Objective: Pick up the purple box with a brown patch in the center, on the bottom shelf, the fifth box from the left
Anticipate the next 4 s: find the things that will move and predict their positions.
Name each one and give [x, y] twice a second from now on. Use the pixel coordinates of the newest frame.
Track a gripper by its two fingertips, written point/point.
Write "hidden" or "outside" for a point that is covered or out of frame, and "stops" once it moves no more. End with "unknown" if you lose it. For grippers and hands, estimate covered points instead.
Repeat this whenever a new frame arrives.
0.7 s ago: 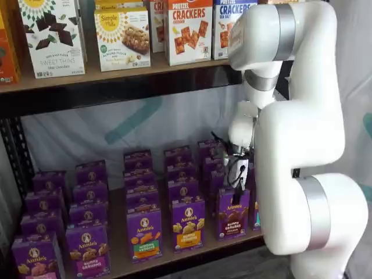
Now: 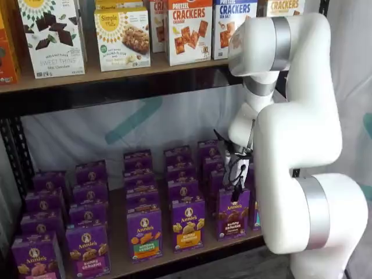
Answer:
robot gripper: [234, 202]/[238, 192] [235, 204]/[238, 194] [235, 209]/[237, 199] [234, 213]/[237, 202] [233, 214]/[237, 204] [233, 213]/[238, 204] [231, 212]/[238, 204] stops

